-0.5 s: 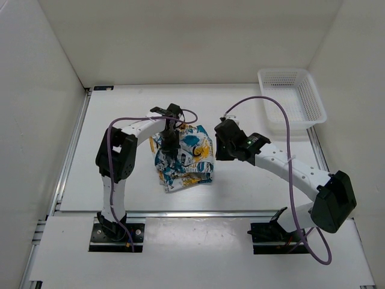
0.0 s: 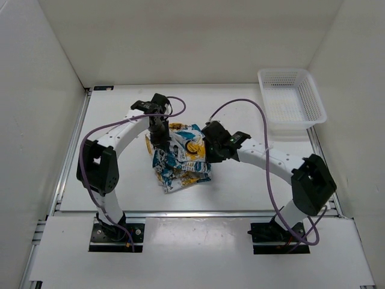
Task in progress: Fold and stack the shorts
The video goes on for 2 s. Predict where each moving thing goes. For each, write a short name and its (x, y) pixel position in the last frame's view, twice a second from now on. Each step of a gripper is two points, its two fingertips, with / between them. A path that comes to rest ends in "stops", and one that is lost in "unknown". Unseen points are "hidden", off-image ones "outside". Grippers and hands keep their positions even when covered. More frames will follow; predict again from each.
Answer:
colorful patterned shorts: (180, 157) (172, 159) (172, 159) (175, 159) (182, 159)
robot's left gripper: (168, 150)/(168, 150) (152, 162)/(166, 159) (157, 146)/(157, 146) (156, 156)/(156, 156) (167, 148)/(175, 147)
robot's right gripper: (206, 160)/(208, 160) (200, 169)/(200, 169) (193, 152)/(193, 152) (193, 163)/(193, 163) (202, 172)/(212, 173)

